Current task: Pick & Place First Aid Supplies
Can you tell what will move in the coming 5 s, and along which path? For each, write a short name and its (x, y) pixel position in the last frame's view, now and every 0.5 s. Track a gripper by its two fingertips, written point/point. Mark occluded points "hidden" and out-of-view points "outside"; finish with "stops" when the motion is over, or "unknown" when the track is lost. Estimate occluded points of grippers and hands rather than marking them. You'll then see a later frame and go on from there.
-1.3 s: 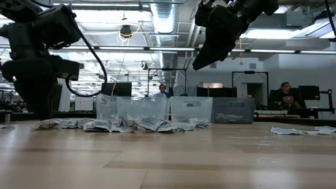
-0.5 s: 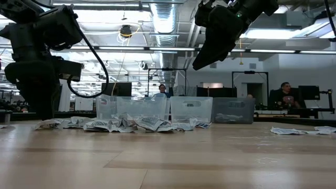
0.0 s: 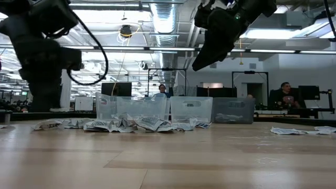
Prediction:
small white first aid packet: (57, 110) (82, 91) (108, 72) (133, 53) (136, 82) (138, 84) (136, 104) (133, 117) stops
robot's left gripper: (58, 109)/(58, 109) (107, 53)/(107, 53) (123, 52)/(124, 52) (131, 55)/(131, 55) (134, 82)/(134, 82) (134, 83)/(134, 83) (134, 83)/(137, 82) (137, 56)/(139, 55) (132, 59)/(132, 57) (104, 87)/(103, 85) (88, 97)/(84, 95)
robot's right gripper: (193, 67)/(194, 69) (193, 68)/(193, 70) (192, 67)/(193, 70) (189, 62)/(191, 66) (189, 58)/(194, 63) (190, 59)/(194, 63) (190, 60)/(194, 63) (190, 60)/(194, 63) (189, 62)/(192, 64) (181, 56)/(184, 57) (181, 55)/(184, 57)

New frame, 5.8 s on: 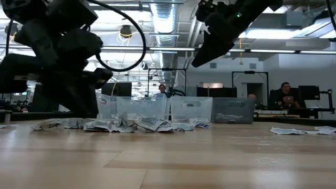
white printed first aid packet: (101, 125) (102, 125) (103, 113) (112, 79) (133, 45) (136, 51) (138, 79) (142, 111) (143, 118) stops
robot's left gripper: (96, 114)/(87, 116) (91, 132)/(83, 134) (86, 126)/(86, 126) (105, 87)/(105, 87) (142, 39)/(142, 39) (141, 47)/(141, 47) (138, 74)/(138, 74) (144, 75)/(145, 74) (149, 59)/(149, 59) (158, 60)/(158, 58) (158, 93)/(159, 92)
robot's right gripper: (193, 65)/(194, 66) (195, 67)/(196, 67) (195, 67)/(196, 67) (195, 68)/(196, 68) (188, 64)/(190, 64) (180, 58)/(183, 59) (185, 63)/(189, 64) (185, 63)/(189, 64) (182, 62)/(186, 63) (180, 59)/(182, 60) (189, 67)/(189, 66)

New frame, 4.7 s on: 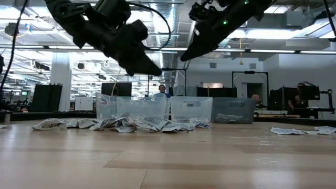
small white first aid packet: (167, 124) (167, 124) (167, 124) (167, 124) (167, 124) (167, 124) (167, 124) (167, 124) (168, 121) (161, 100) (149, 68)
robot's left gripper: (160, 74)/(160, 73) (158, 104)/(160, 103) (158, 111)/(160, 110) (157, 113)/(160, 112) (156, 123)/(157, 122) (157, 125)/(159, 124) (162, 120)/(163, 120) (163, 121)/(166, 120) (165, 121)/(165, 121) (171, 75)/(171, 75) (149, 53)/(150, 53)
robot's right gripper: (181, 60)/(182, 60) (190, 66)/(189, 65) (190, 65)/(189, 65) (190, 65)/(189, 65) (190, 65)/(189, 65) (190, 65)/(189, 65) (190, 65)/(189, 65) (190, 65)/(189, 65) (190, 65)/(189, 65) (190, 65)/(189, 65) (189, 68)/(190, 68)

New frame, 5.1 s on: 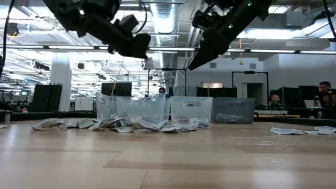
small white first aid packet: (147, 62) (145, 84) (145, 114) (145, 116) (145, 117) (145, 118) (145, 118) (145, 118) (145, 118) hidden hidden
white printed first aid packet: (185, 127) (185, 127) (185, 127) (185, 127) (185, 127) (185, 127) (185, 127) (185, 127) (183, 127) (180, 126) (177, 125)
robot's left gripper: (146, 57)/(146, 57) (142, 79)/(142, 79) (141, 82)/(143, 82) (155, 65)/(157, 64) (167, 62)/(169, 59) (180, 86)/(183, 84) (175, 102)/(178, 103) (175, 116)/(178, 117) (174, 126)/(178, 127) (174, 128)/(175, 128) (174, 127)/(175, 127)
robot's right gripper: (189, 69)/(190, 68) (191, 73)/(193, 72) (192, 74)/(194, 73) (190, 71)/(191, 71) (190, 68)/(190, 67) (200, 73)/(199, 72) (206, 76)/(204, 75) (204, 75)/(202, 73) stops

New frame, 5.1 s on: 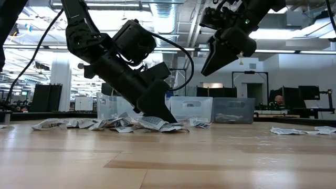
white printed first aid packet: (176, 124) (176, 115) (175, 92) (164, 72) (149, 62) (142, 71) hidden hidden hidden hidden hidden
robot's left gripper: (174, 126)/(174, 126) (175, 120)/(175, 120) (177, 85)/(177, 86) (167, 55)/(167, 55) (146, 57)/(146, 57) (141, 70)/(141, 70) (140, 71)/(142, 71) (144, 64)/(146, 63) (145, 58)/(146, 55) (120, 64)/(119, 60) (118, 65)/(116, 61)
robot's right gripper: (204, 75)/(202, 73) (204, 75)/(202, 73) (203, 74)/(202, 73) (202, 76)/(201, 75) (192, 72)/(194, 72) (188, 68)/(191, 68) (190, 69)/(193, 69) (192, 74)/(194, 73) (239, 95)/(238, 94) (294, 122)/(291, 120) (322, 124)/(315, 121)

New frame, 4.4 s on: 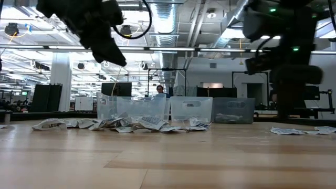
flat white first aid packet: (314, 132) (314, 132) (314, 132) (306, 127) (270, 96) (216, 56) (202, 60) (223, 87) (232, 107) (234, 115) (234, 115)
robot's left gripper: (124, 64)/(123, 61) (117, 65)/(115, 62) (119, 64)/(117, 60) (120, 63)/(118, 59) (120, 63)/(118, 59) (119, 61)/(117, 57) (118, 50)/(117, 46) (111, 62)/(109, 58) stops
robot's right gripper: (281, 120)/(279, 118) (330, 126)/(321, 123) (323, 143)/(316, 139) (324, 147)/(322, 146) (287, 118)/(287, 118) (219, 54)/(219, 54) (199, 54)/(199, 54) (216, 83)/(217, 83) (222, 88)/(226, 88) (226, 93)/(229, 93) (293, 100)/(293, 102)

